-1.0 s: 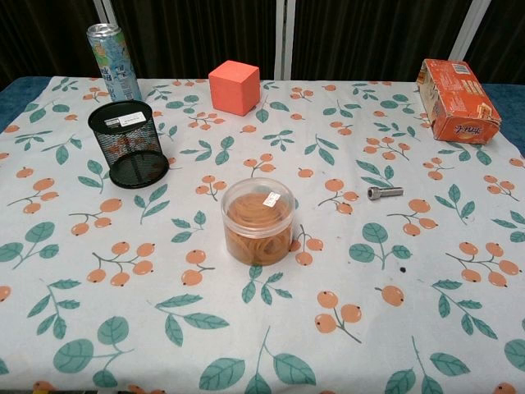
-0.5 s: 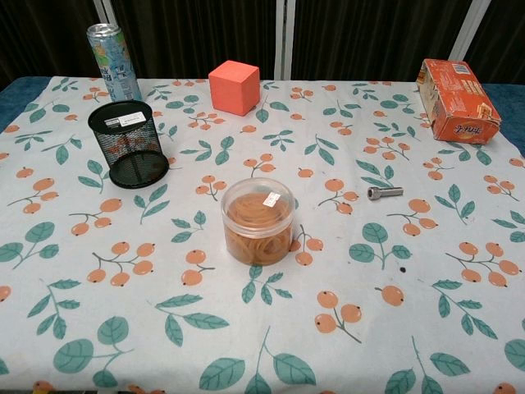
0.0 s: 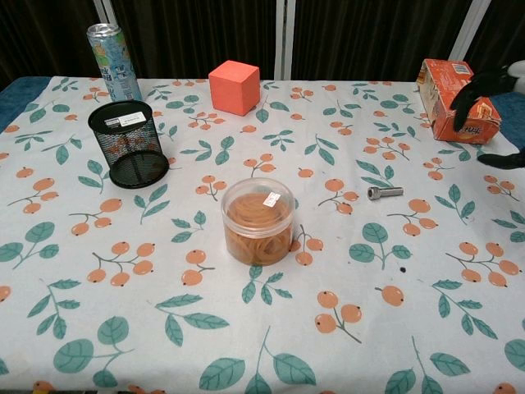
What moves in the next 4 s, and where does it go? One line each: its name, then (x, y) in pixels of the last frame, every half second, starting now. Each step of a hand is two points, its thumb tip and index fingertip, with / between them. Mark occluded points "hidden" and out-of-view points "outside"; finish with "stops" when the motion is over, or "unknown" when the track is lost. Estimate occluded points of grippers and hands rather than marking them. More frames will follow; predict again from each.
silver metal bolt: (385, 193) (385, 193) (384, 192) (392, 185) (408, 157) (406, 165) stops
robot hand: (480, 158)/(456, 130) (400, 185)/(388, 167) (395, 194)/(386, 182) (403, 185)/(395, 177) (416, 153)/(407, 149) (413, 161)/(403, 156) (411, 165)/(371, 149) (413, 154)/(361, 116) outside

